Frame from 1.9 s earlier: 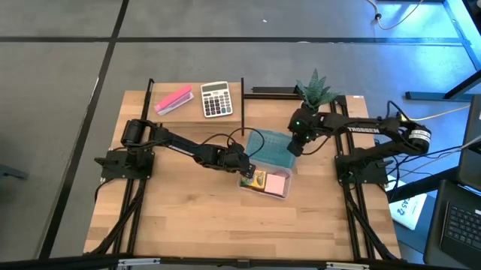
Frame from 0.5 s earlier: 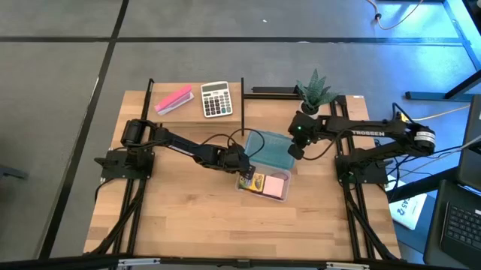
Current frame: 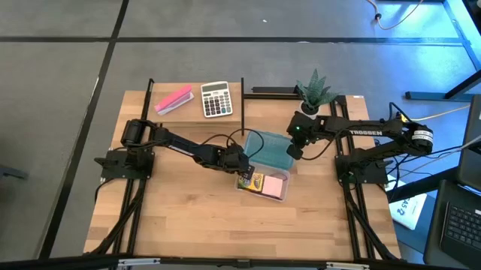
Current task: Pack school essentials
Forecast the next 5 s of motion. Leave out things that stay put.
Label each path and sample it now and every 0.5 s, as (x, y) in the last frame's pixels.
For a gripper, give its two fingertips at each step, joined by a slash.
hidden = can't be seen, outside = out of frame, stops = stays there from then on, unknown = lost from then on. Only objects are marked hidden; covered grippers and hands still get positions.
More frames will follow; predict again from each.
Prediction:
clear pencil box with teal lid: (265, 165) (265, 167) (268, 173) (268, 173) (268, 173) (268, 173) (266, 174) (265, 174) (265, 175) (262, 179) (261, 181)
pink sticky note pad: (272, 187) (274, 187) (267, 195) (267, 195) (267, 195) (266, 195) (264, 196) (263, 197) (262, 198) (265, 195) (265, 195)
robot's right gripper: (291, 142)/(292, 141) (291, 143)/(293, 139) (299, 149)/(301, 145) (306, 163)/(309, 161) (304, 164)/(306, 161) (299, 161)/(302, 158) (297, 160)/(299, 156) (291, 154)/(293, 151) (288, 161)/(289, 157) (285, 169)/(285, 164) (285, 172)/(285, 167)

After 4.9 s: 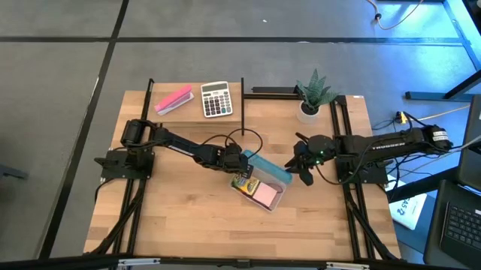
clear pencil box with teal lid: (261, 181) (261, 181) (261, 182) (261, 183) (262, 182) (261, 184) (259, 187) stops
robot's left gripper: (241, 166)/(242, 167) (239, 166)/(243, 168) (239, 169)/(244, 171) (239, 170)/(244, 172) (240, 167)/(245, 170) (237, 176)/(241, 178) (230, 170)/(234, 173) (227, 165)/(232, 167) (235, 170)/(238, 173) (237, 182)/(239, 187) (237, 185)/(240, 190)
robot's right gripper: (285, 171)/(285, 167) (285, 172)/(285, 168) (285, 172)/(285, 168) (285, 172)/(285, 168) (285, 172)/(285, 168) (285, 173)/(285, 169) (283, 175)/(282, 170) (280, 182)/(279, 177) (274, 182)/(274, 177) stops

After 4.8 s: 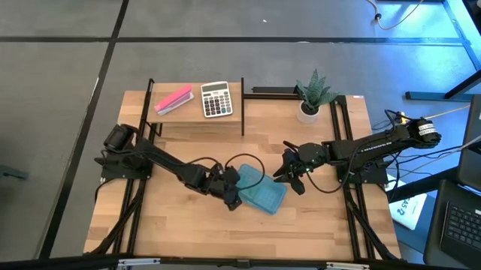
robot's left gripper: (236, 184)/(239, 189) (237, 185)/(239, 190) (206, 183)/(207, 189) (205, 176)/(205, 179) (200, 166)/(200, 166) (192, 153)/(192, 153) (185, 148)/(185, 148) (179, 143)/(179, 143) (187, 153)/(187, 153) stops
robot's right gripper: (274, 181)/(273, 177) (277, 181)/(277, 176) (300, 178)/(300, 173) (303, 172)/(304, 170) (303, 164)/(303, 164) (313, 158)/(313, 158) (320, 155)/(320, 155) (320, 155)/(320, 155) (306, 163)/(306, 163) (302, 159)/(302, 159) (302, 155)/(302, 154)

